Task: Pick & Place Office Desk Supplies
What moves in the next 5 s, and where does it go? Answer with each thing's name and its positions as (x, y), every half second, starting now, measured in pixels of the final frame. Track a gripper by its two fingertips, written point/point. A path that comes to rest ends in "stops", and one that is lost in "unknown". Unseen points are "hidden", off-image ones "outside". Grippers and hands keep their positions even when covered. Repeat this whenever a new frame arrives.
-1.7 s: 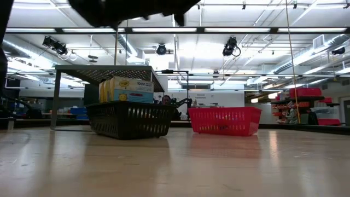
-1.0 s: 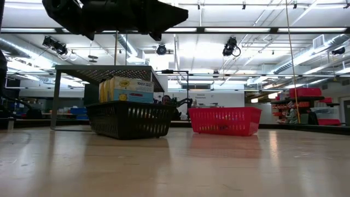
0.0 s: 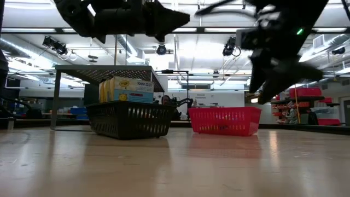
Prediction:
red plastic basket: (225, 121) (222, 118) (219, 115) (217, 114) (223, 117) (228, 120) (229, 121) (226, 121) (217, 106) (205, 78) (197, 72)
robot's left gripper: (190, 19)/(189, 17) (186, 22)/(186, 21) (180, 17)/(179, 16) (179, 19)/(178, 18) (179, 19)/(178, 18) (179, 20)/(178, 19) (179, 20)/(178, 19) (179, 20)/(178, 18) (178, 16)/(177, 15) (170, 6)/(169, 4) (142, 23)/(141, 21)
robot's right gripper: (260, 102)/(251, 92) (226, 94)/(224, 91) (213, 105)/(213, 105) (217, 124)/(216, 121) (229, 118)/(229, 118) (229, 108)/(226, 106) (222, 114)/(220, 111) (225, 118)/(225, 117) (218, 102)/(218, 102) (205, 71)/(205, 70) (198, 69)/(197, 69)

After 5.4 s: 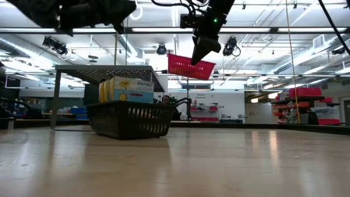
red plastic basket: (191, 67) (177, 59) (164, 50) (146, 51) (137, 51) (135, 51) (129, 45) (126, 49) (123, 55) stops
robot's left gripper: (137, 7)/(136, 5) (116, 19)/(114, 17) (103, 27)/(101, 25) (103, 28)/(101, 26) stops
robot's right gripper: (192, 64)/(192, 64) (179, 49)/(179, 49) (167, 42)/(167, 42) (155, 51)/(154, 51) (150, 53)/(150, 53) (148, 52)/(147, 51) (142, 46)/(142, 45) (142, 45)/(139, 40) (144, 45)/(143, 41) (163, 60)/(163, 60) (162, 65)/(162, 65)

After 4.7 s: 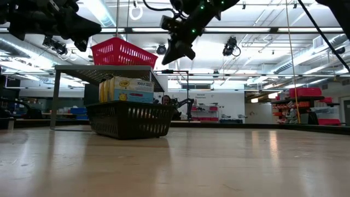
red plastic basket: (123, 55) (123, 55) (123, 55) (123, 56) (123, 57) (126, 58) (129, 60) (131, 63) (135, 64) (136, 67) (136, 68)
robot's left gripper: (102, 30)/(101, 28) (102, 30)/(101, 28) (103, 31)/(102, 29) (102, 33)/(102, 33) (105, 45)/(105, 44) (104, 56)/(104, 56) (104, 68)/(104, 68) (106, 56)/(106, 56) (120, 62)/(120, 62) (121, 69)/(121, 69) (120, 67)/(120, 67)
robot's right gripper: (162, 64)/(162, 64) (160, 64)/(160, 64) (149, 48)/(149, 48) (153, 61)/(153, 61) (153, 61)/(153, 61) (154, 61)/(154, 61) (153, 60)/(153, 60) (154, 60)/(154, 60) (153, 60)/(153, 60) (155, 63)/(155, 63) (157, 65)/(157, 65)

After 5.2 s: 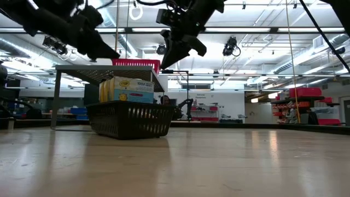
red plastic basket: (136, 68) (136, 68) (136, 68) (135, 70) (135, 71) (132, 71) (130, 71) stops
robot's left gripper: (120, 57)/(120, 57) (123, 45)/(122, 45) (130, 59)/(127, 61) (125, 63)/(123, 64) (116, 67)/(115, 68) (109, 67)/(108, 69) (125, 46)/(124, 44) (124, 53)/(124, 53) (133, 72)/(133, 72) (139, 73)/(139, 73) (136, 74)/(136, 74)
robot's right gripper: (161, 68)/(161, 68) (169, 73)/(169, 73) (178, 78)/(178, 77) (181, 79)/(180, 78) (181, 79)/(180, 78) (181, 79)/(180, 78) (181, 79)/(180, 78) (184, 80)/(183, 80) (184, 80)/(184, 80) (186, 80)/(185, 80) (195, 83)/(195, 83)

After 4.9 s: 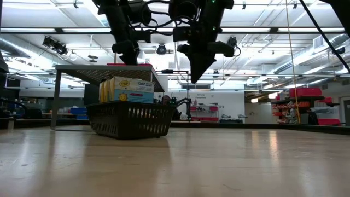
robot's left gripper: (136, 74)/(136, 74) (133, 75)/(133, 75) (136, 74)/(136, 74) (133, 75)/(133, 75) (132, 76)/(132, 76) (131, 76)/(131, 76) (143, 65)/(143, 65) (158, 6)/(158, 6) (131, 34)/(130, 33) (131, 40)/(129, 38) (132, 35)/(131, 33)
robot's right gripper: (192, 82)/(192, 82) (199, 72)/(199, 72) outside (230, 9)/(230, 9) (236, 29)/(236, 29) (237, 33)/(237, 33) (243, 51)/(243, 51) (207, 82)/(207, 82) (191, 65)/(182, 64) (176, 104)/(163, 97) (174, 115)/(166, 107)

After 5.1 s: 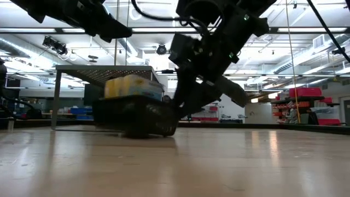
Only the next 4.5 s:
red plastic basket: (129, 74) (135, 74) (139, 72) stops
black basket with crayon boxes: (135, 110) (157, 102) (165, 106) (180, 89) (190, 77) (187, 58) (174, 38) (164, 45) (154, 43) (153, 45)
gray perforated metal shelf: (108, 96) (115, 96) (122, 95) stops
robot's left gripper: (132, 35)/(130, 33) (132, 34)/(130, 32) (132, 34)/(130, 32) (132, 34)/(130, 32) (132, 34)/(130, 32) (132, 34)/(130, 32) (132, 33)/(130, 31) (128, 16)/(125, 13) (113, 7)/(110, 4) (112, 11)/(109, 8)
robot's right gripper: (178, 117)/(172, 110) (198, 123)/(197, 122) (206, 122)/(205, 122) (216, 99)/(216, 98) (230, 92)/(229, 92) (226, 72)/(225, 72) (212, 54)/(212, 54) (197, 59)/(196, 59) (185, 58)/(185, 58) (182, 61)/(181, 60)

